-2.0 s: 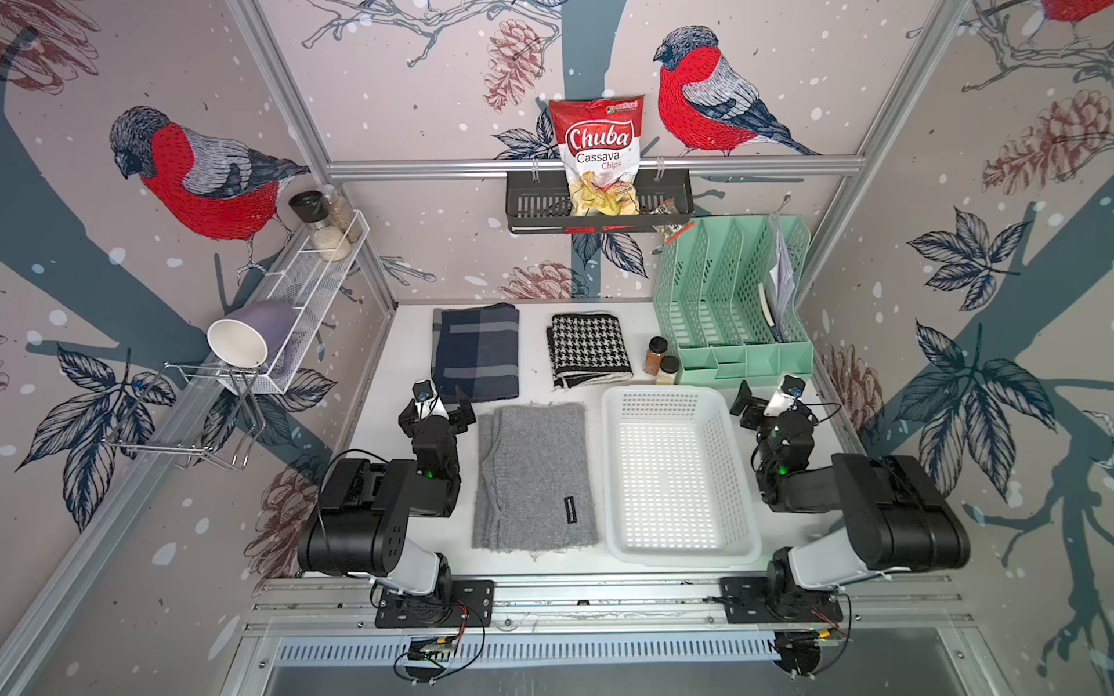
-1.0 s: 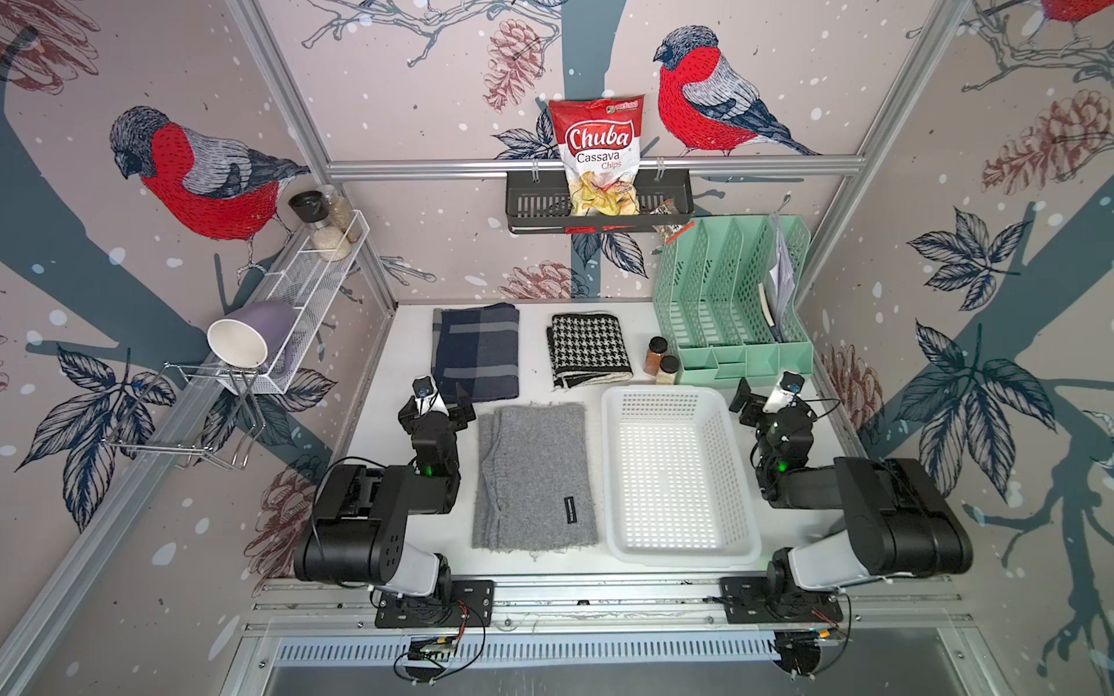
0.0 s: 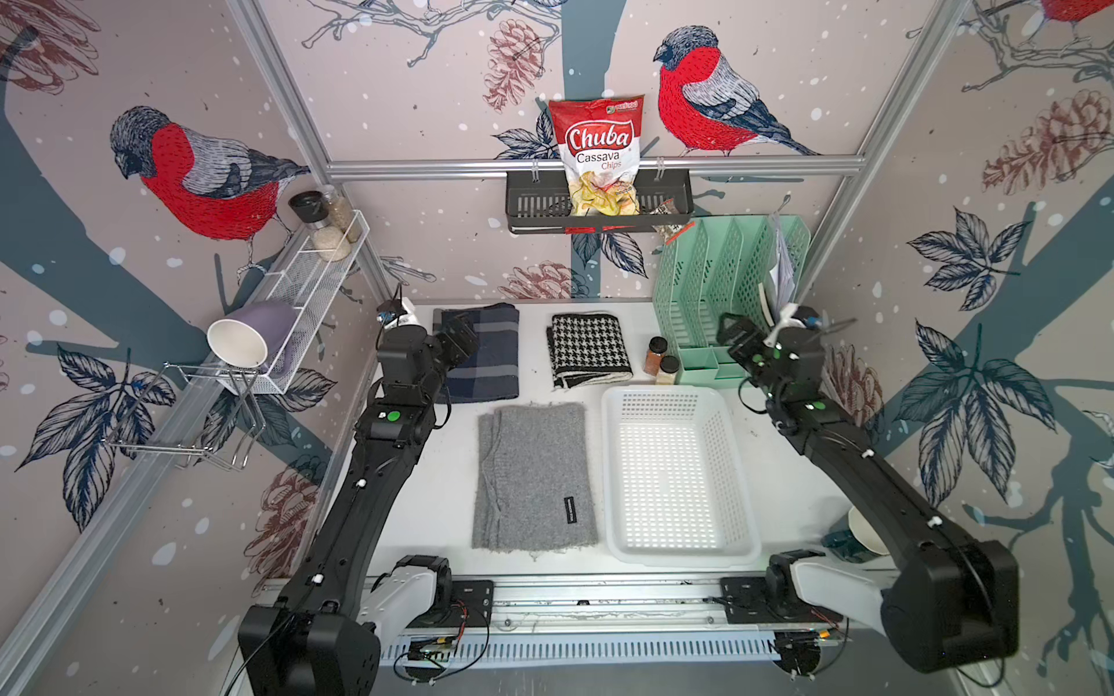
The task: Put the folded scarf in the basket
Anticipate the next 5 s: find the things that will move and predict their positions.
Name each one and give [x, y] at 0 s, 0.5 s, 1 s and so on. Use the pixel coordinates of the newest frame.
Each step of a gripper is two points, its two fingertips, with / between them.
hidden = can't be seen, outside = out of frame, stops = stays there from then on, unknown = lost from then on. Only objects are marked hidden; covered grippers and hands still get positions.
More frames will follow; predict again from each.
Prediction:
white plastic basket: [677, 472] [677, 472] [677, 472] [677, 472] [679, 472] [686, 468] [675, 475] [698, 468] [718, 459] [708, 454] [706, 462]
robot's left gripper: [431, 337]/[466, 315] [475, 402]/[505, 386] [468, 432]/[499, 416] [468, 433]/[499, 416] [468, 430]/[499, 413] [470, 426]/[501, 409] [472, 426]/[501, 409] [472, 431]/[500, 414] [475, 431]/[503, 414] stops
robot's right gripper: [725, 315]/[752, 340] [628, 376]/[665, 386] [591, 447]/[623, 449] [595, 460]/[618, 461] [600, 461]/[614, 463] [617, 449]/[624, 450] [614, 412]/[619, 416] [656, 389]/[659, 394] [700, 394]/[702, 399] [689, 395]/[690, 401] [689, 407]/[690, 412]

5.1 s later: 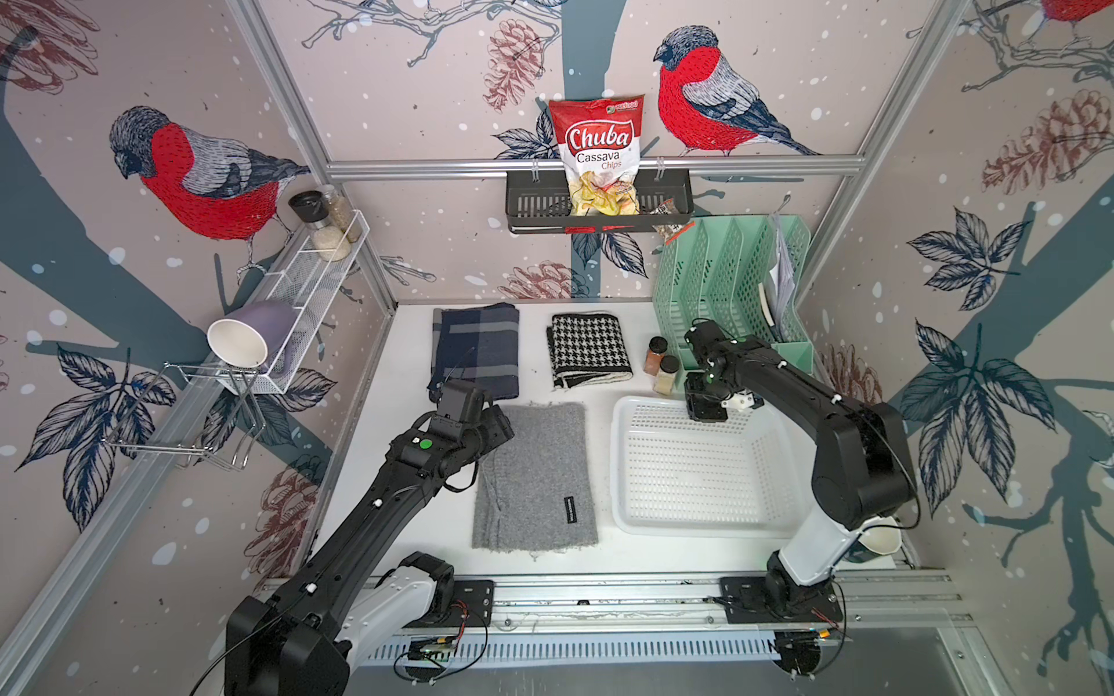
folded grey scarf: [534, 477] [534, 477] [534, 477] [534, 477] [534, 477] [534, 476] [523, 474] [508, 476] stops
robot's left gripper: [480, 437]/[508, 420] [479, 438]/[509, 420] [468, 431]/[504, 414] [471, 420]/[485, 415] [471, 431]/[485, 424] [482, 430]/[483, 429] [457, 440]/[458, 439] [426, 456]/[427, 454] [413, 478]/[416, 453] [424, 426]/[429, 417] [443, 446]/[448, 440]
robot's right gripper: [690, 411]/[691, 417] [682, 386]/[685, 414] [688, 350]/[693, 383] [639, 355]/[660, 373] [587, 385]/[609, 392] [580, 398]/[603, 404] [558, 410]/[584, 412] [544, 438]/[574, 434] [532, 487]/[566, 474] [539, 548]/[563, 521] [546, 534]/[569, 510]

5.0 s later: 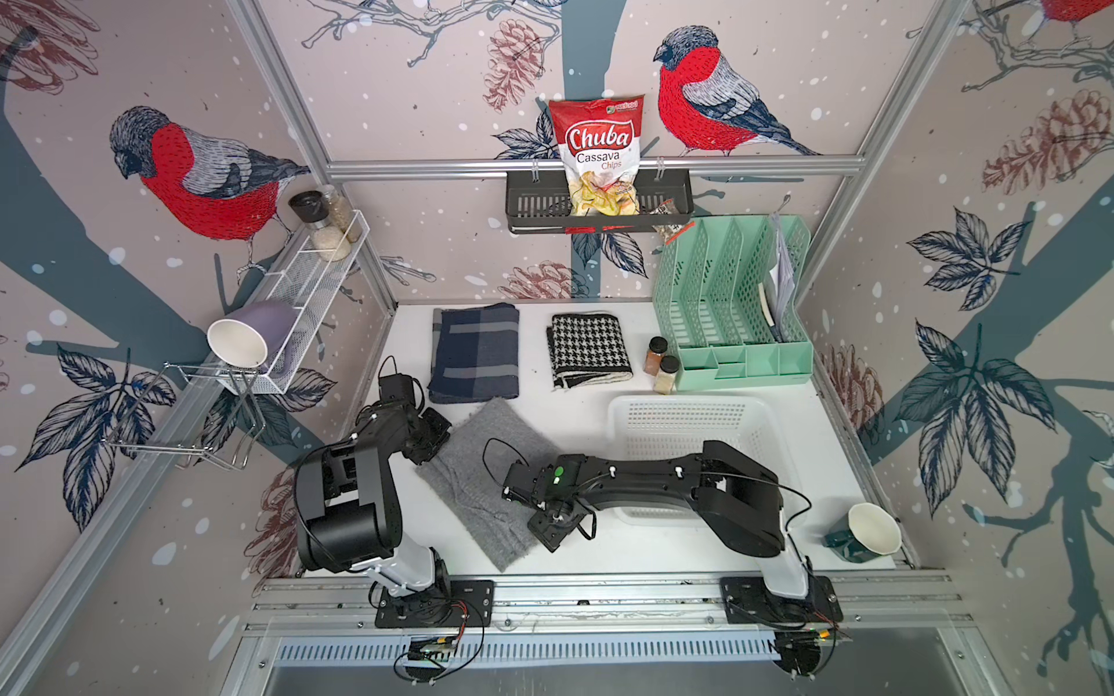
folded grey scarf: [501, 482] [496, 471] [494, 470] [494, 470] [494, 470] [494, 468] [496, 464] [501, 454] stops
robot's left gripper: [443, 444]/[448, 438] [434, 477]/[437, 470] [413, 479]/[417, 467] [397, 452]/[407, 436] [410, 456]/[431, 433] [413, 466]/[433, 442] [416, 472]/[434, 450] [439, 481]/[455, 457] [441, 480]/[457, 456] [455, 457]/[460, 449] [460, 456]/[462, 453]
robot's right gripper: [546, 538]/[568, 513] [554, 495]/[576, 476] [557, 471]/[576, 449] [552, 438]/[578, 420] [529, 454]/[562, 455] [531, 466]/[564, 473] [536, 440]/[556, 445] [539, 427]/[563, 429] [540, 432]/[564, 433] [540, 437]/[556, 438] [546, 437]/[549, 437]

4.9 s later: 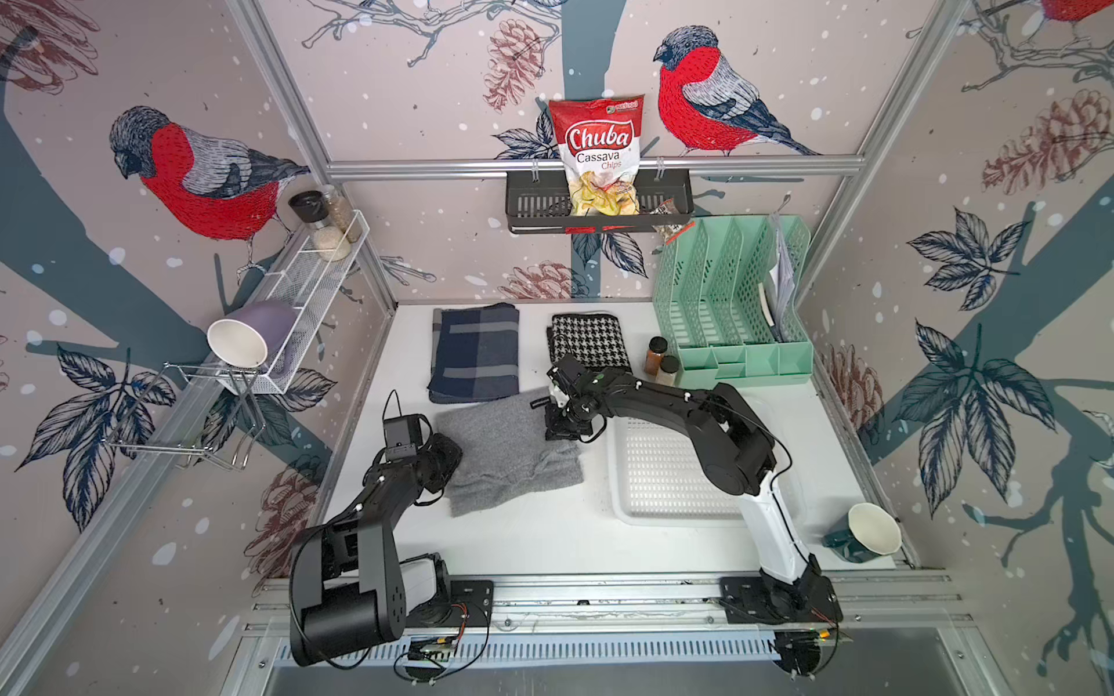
folded grey scarf: [505, 451] [506, 448] [509, 445] [521, 435] [562, 437] [637, 442] [688, 453] [698, 463] stops
robot's left gripper: [459, 456]/[461, 454] [461, 447]/[463, 445] [463, 441]/[464, 439] [470, 425]/[472, 423] [523, 419]/[525, 416] [596, 419]/[598, 417] [642, 436]/[645, 434] [650, 449]/[653, 448] [646, 452]/[649, 450] [645, 453]/[648, 451] [631, 443]/[649, 434]
robot's right gripper: [545, 438]/[550, 438] [544, 434]/[548, 434] [544, 426]/[548, 427] [555, 413]/[559, 414] [594, 416]/[598, 417] [666, 422]/[670, 424] [724, 435]/[728, 437] [732, 452]/[737, 453] [730, 453]/[734, 455] [726, 439]/[757, 455] [740, 428]/[763, 441]

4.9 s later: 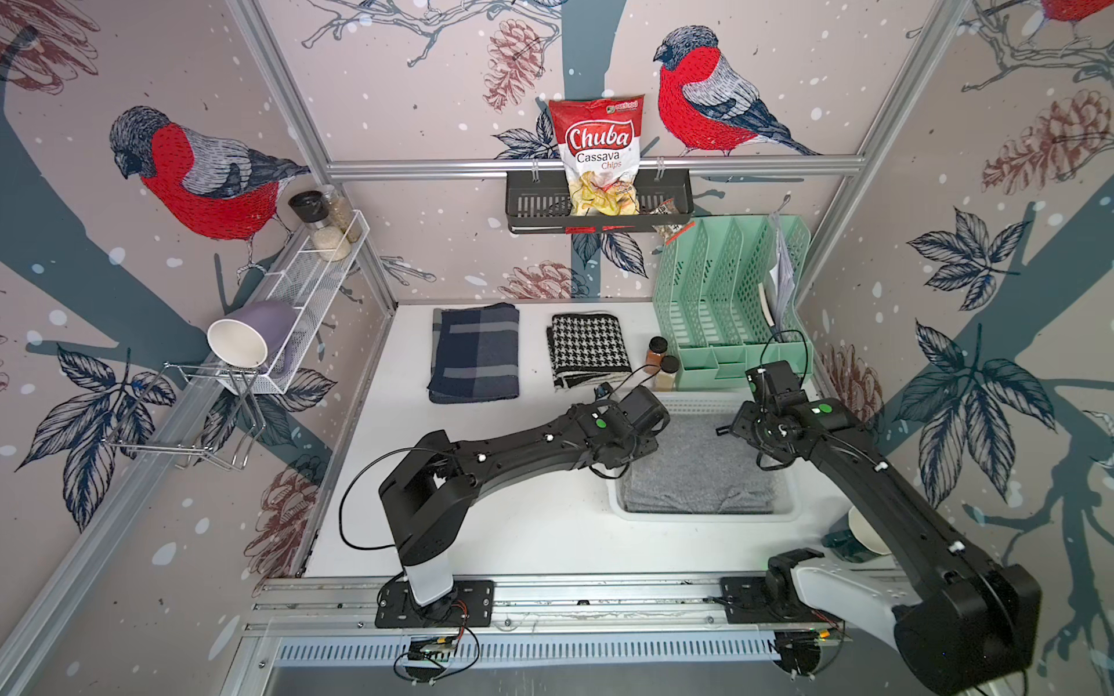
folded navy plaid scarf: [475, 353] [475, 353] [475, 353] [475, 353] [475, 353] [475, 353] [475, 353] [475, 353] [475, 353] [474, 357] [465, 379]
robot's left gripper: [630, 446]/[648, 438] [653, 461]/[659, 459] [647, 463]/[656, 460] [625, 406]/[642, 398] [478, 390]/[484, 383] [424, 411]/[431, 400] [420, 392]/[424, 385] [424, 398]/[430, 387] [429, 393]/[432, 387] [433, 399]/[434, 398] [434, 431]/[434, 430]
robot's right gripper: [738, 426]/[766, 441] [743, 452]/[759, 462] [739, 446]/[757, 458] [728, 392]/[749, 407] [670, 391]/[690, 398] [663, 394]/[683, 401] [663, 394]/[683, 402] [661, 396]/[681, 404] [659, 397]/[678, 405] [654, 399]/[675, 406] [626, 405]/[650, 410]

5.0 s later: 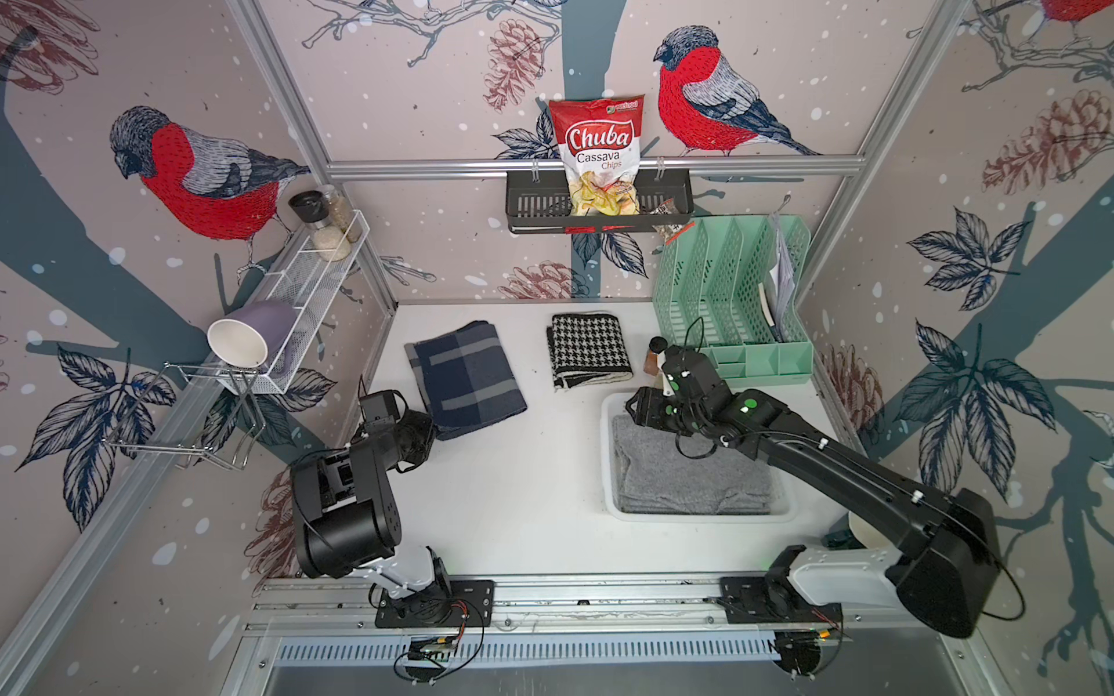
folded navy plaid scarf: [465, 379] [461, 407] [466, 424] [472, 433] [479, 435] [486, 435] stops
robot's left gripper: [434, 431]/[434, 429] [449, 468]/[450, 466] [470, 491]/[470, 490] [490, 492]/[490, 490] [507, 487]/[508, 485] [525, 482]/[526, 481] [536, 468]/[548, 450] [512, 420]/[524, 404] [423, 429]/[440, 411] [417, 436]/[434, 419] [427, 432]/[443, 416]
robot's right gripper: [626, 405]/[650, 410] [579, 429]/[605, 428] [560, 452]/[588, 448] [557, 455]/[585, 450] [555, 452]/[584, 449] [560, 442]/[589, 442] [556, 432]/[586, 434] [544, 427]/[575, 431] [529, 428]/[561, 436] [531, 428]/[561, 440] [525, 428]/[554, 441]

